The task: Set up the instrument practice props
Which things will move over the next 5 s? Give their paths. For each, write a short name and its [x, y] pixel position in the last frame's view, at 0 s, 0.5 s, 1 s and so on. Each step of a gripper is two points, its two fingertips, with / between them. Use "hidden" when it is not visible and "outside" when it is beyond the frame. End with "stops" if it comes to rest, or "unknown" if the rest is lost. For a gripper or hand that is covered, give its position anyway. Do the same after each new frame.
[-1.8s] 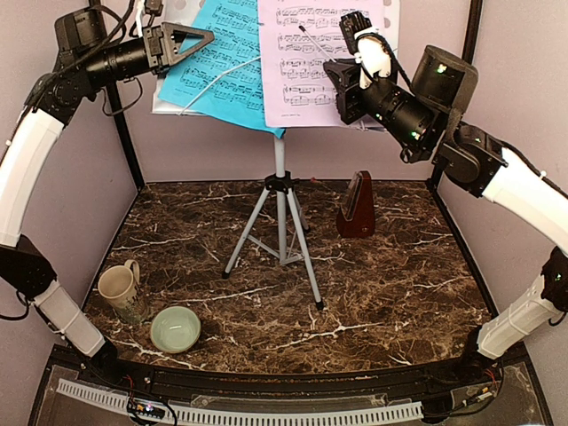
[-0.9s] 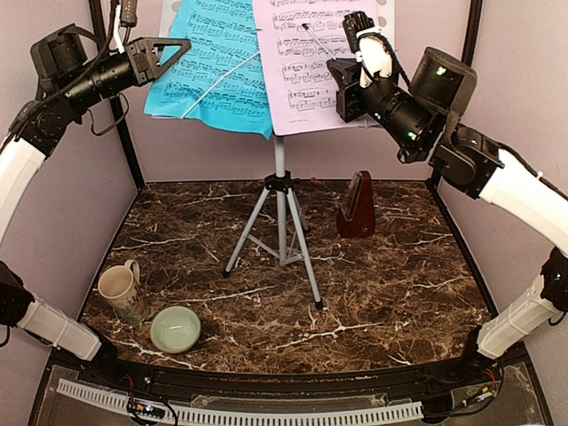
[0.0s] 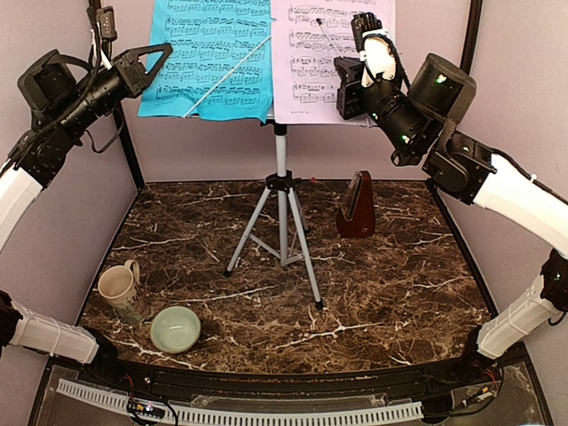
white wire page holder: [228, 74] [228, 74] [228, 74] [228, 74] [228, 74] [228, 74] [227, 74] [222, 70] [215, 66] stops
robot's left gripper: [169, 48]/[169, 48] [168, 44]/[168, 44] [158, 43]/[168, 41] [140, 44]/[154, 42] [198, 38]/[211, 46] [241, 57]/[256, 69] [243, 59]/[257, 70] [240, 59]/[242, 60] [223, 49]/[225, 49] [205, 37]/[222, 44] [186, 31]/[220, 44]
robot's right gripper: [338, 61]/[339, 61] [338, 61]/[339, 61] [333, 62]/[344, 59] [326, 63]/[347, 57] [329, 64]/[345, 59] [332, 63]/[345, 59] [333, 62]/[345, 58] [338, 60]/[340, 59] [338, 60]/[339, 60] [330, 62]/[343, 58] [315, 61]/[347, 49]

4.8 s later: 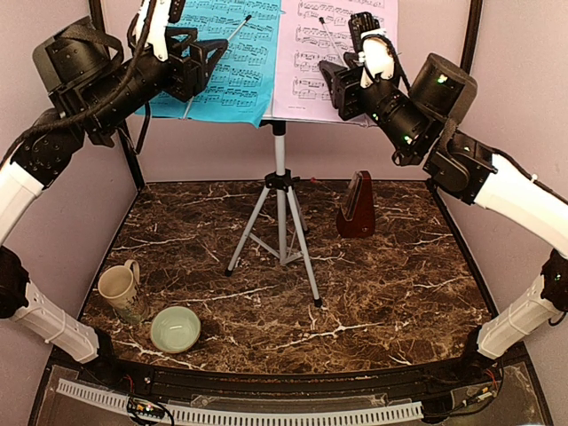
red-brown wooden metronome: [357, 209] [357, 209] [357, 209] [357, 209] [357, 209] [357, 209] [357, 209] [359, 211] [357, 228] [349, 254] [338, 279]
robot's left gripper: [198, 32]/[226, 44] [162, 43]/[196, 58] [142, 116]/[170, 132] [158, 170]/[188, 184] [180, 187]/[207, 195] [187, 190]/[213, 198] [190, 193]/[216, 200] [187, 193]/[213, 201] [199, 203]/[219, 214] [226, 223]/[238, 241] [246, 262]/[251, 285]
robot's right gripper: [320, 64]/[344, 56] [311, 54]/[356, 35] [335, 104]/[371, 65] [347, 225]/[373, 194] [357, 209]/[389, 205] [360, 186]/[391, 189] [349, 177]/[379, 178] [354, 185]/[371, 185] [360, 194]/[376, 191] [350, 236]/[359, 226] [349, 260]/[347, 243]

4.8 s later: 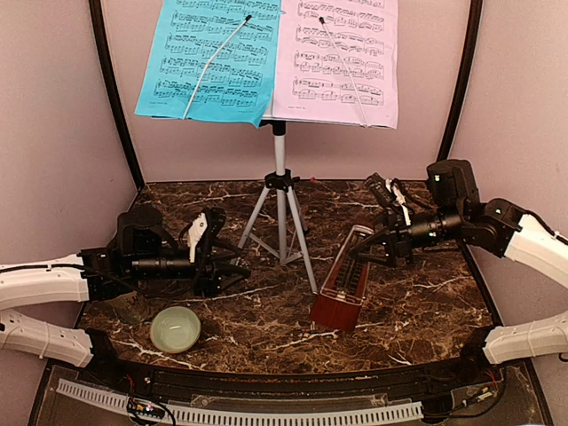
red-brown wooden metronome: [343, 281] [326, 274] [318, 287] [316, 294] [314, 304] stops
robot's left gripper: [242, 253]/[249, 274] [255, 279]/[255, 304] [272, 303]/[271, 325] [277, 294]/[275, 337] [285, 299]/[281, 342] [285, 303]/[281, 339] [285, 302]/[282, 336] [285, 302]/[282, 336] [285, 303]/[282, 335] [285, 301]/[281, 339] [287, 301]/[283, 341]
robot's right gripper: [352, 253]/[354, 239] [343, 252]/[334, 229] [329, 269]/[319, 243] [324, 278]/[315, 250] [322, 291]/[310, 260] [319, 299]/[307, 267] stops

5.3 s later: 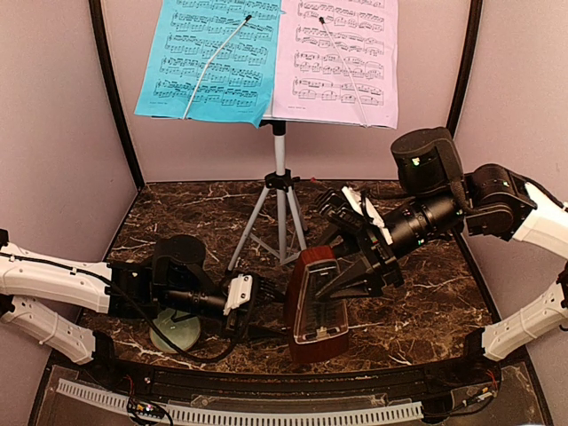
red-brown wooden metronome: [317, 307] [318, 307] [297, 297] [276, 291] [261, 298] [258, 297] [258, 297] [258, 297] [258, 296] [261, 290] [260, 273]
robot's left gripper: [288, 302]/[284, 336] [289, 302]/[285, 334] [252, 258]/[258, 302] [217, 242]/[237, 272] [216, 250]/[239, 275] [215, 247]/[241, 269] [231, 265]/[263, 285] [240, 266]/[272, 275] [245, 271]/[272, 277] [255, 264]/[282, 280] [260, 235]/[291, 256]
robot's right gripper: [318, 297]/[305, 264] [317, 297]/[305, 264] [300, 281]/[301, 252] [262, 274]/[276, 256] [243, 283]/[257, 265] [238, 278]/[262, 249] [276, 278]/[303, 252] [290, 288]/[318, 265] [294, 294]/[321, 273] [299, 295]/[321, 275] [299, 294]/[313, 278]

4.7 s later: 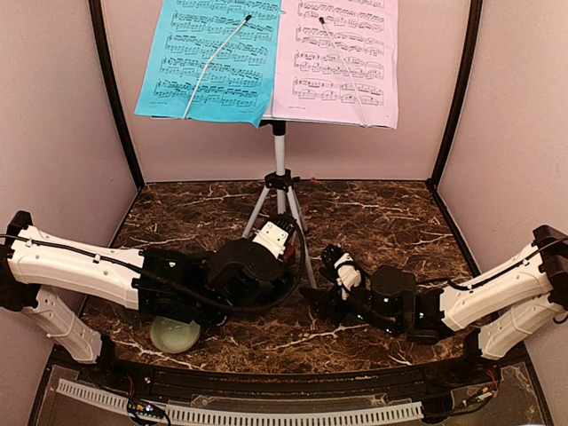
red-brown wooden metronome: [264, 278] [257, 269] [256, 272] [256, 273] [256, 273] [257, 271] [257, 271] [257, 271] [257, 270] [259, 269] [261, 266]
robot's left gripper: [264, 246]/[293, 267] [258, 232]/[289, 253] [255, 232]/[287, 252] [256, 234]/[288, 254] [257, 234]/[289, 254] [257, 230]/[289, 249] [259, 231]/[291, 251] [259, 230]/[291, 250] [259, 229]/[292, 250] [261, 228]/[293, 249] [263, 224]/[296, 244]
robot's right gripper: [301, 289]/[319, 271] [292, 296]/[304, 281] [275, 291]/[287, 278] [271, 290]/[280, 279] [274, 289]/[280, 281] [280, 284]/[281, 283] [279, 284]/[281, 281] [275, 287]/[281, 280] [276, 286]/[283, 277] [277, 286]/[285, 277] [286, 278]/[290, 274]

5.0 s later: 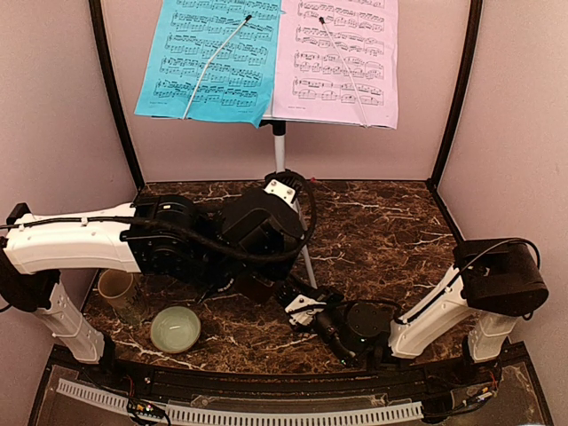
red-brown wooden metronome: [261, 265] [261, 267] [258, 265] [259, 245] [253, 248] [247, 258] [238, 252] [234, 249] stops
robot's left gripper: [263, 224]/[296, 243] [264, 225]/[297, 245] [263, 219]/[296, 240] [259, 197]/[296, 216] [261, 199]/[298, 219] [255, 213]/[289, 233] [245, 206]/[279, 224] [241, 204]/[276, 222] [241, 206]/[276, 223] [241, 207]/[275, 224] [239, 203]/[274, 219]
robot's right gripper: [287, 278]/[290, 275] [289, 275]/[290, 274] [288, 278]/[296, 269] [292, 262]/[302, 252] [280, 269]/[288, 259] [275, 273]/[285, 261] [264, 272]/[273, 261] [258, 266]/[264, 259] [262, 259]/[263, 259] [265, 271]/[275, 260] [263, 262]/[273, 251]

